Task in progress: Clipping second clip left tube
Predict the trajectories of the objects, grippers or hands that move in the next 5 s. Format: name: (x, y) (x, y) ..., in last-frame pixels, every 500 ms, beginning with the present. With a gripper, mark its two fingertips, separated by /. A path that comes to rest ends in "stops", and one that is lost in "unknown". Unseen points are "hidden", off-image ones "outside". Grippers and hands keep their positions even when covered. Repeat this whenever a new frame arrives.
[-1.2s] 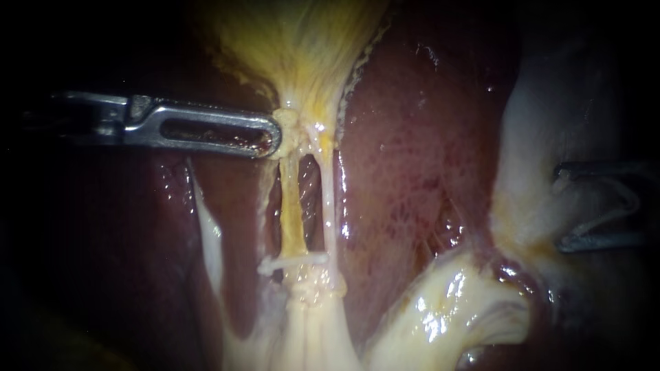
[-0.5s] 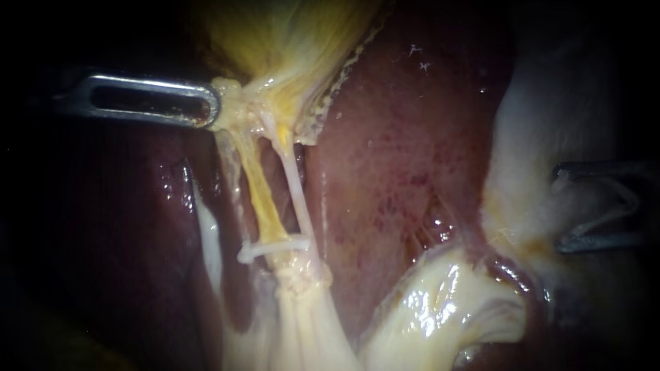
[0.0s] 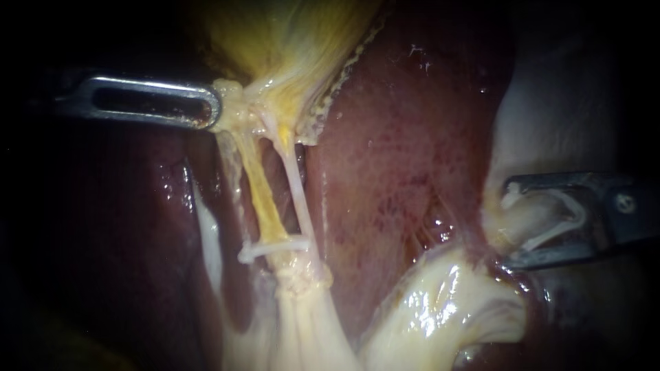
white surgical clip: (546, 214) (476, 217) (418, 219) (367, 230) (337, 230) (323, 228) (316, 228) (320, 236) (314, 237) (313, 224) (299, 220)
right gripper: (506, 184)/(506, 262) (437, 186)/(434, 263) (382, 189)/(374, 263) (333, 203)/(319, 274) (306, 204)/(287, 271) (296, 203)/(275, 267) (290, 204)/(269, 265) (290, 213)/(272, 276) (285, 216)/(269, 276) (284, 205)/(270, 262) (270, 203)/(262, 258)

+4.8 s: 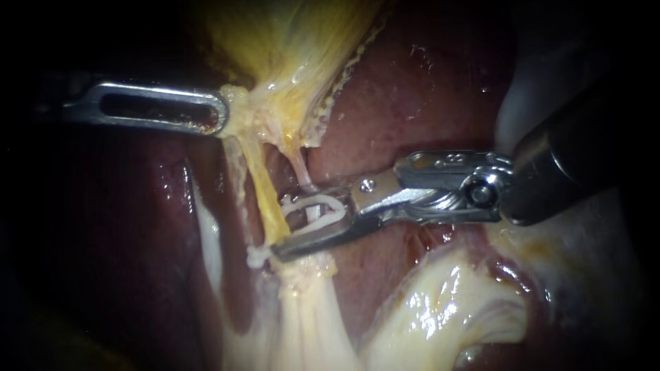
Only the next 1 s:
white surgical clip: (313, 214) (278, 229) (262, 247)
closed white surgical clip: (282, 249) (279, 254) (271, 265)
right gripper: (284, 196)/(272, 251) (249, 214)/(245, 267) (224, 238)/(220, 292)

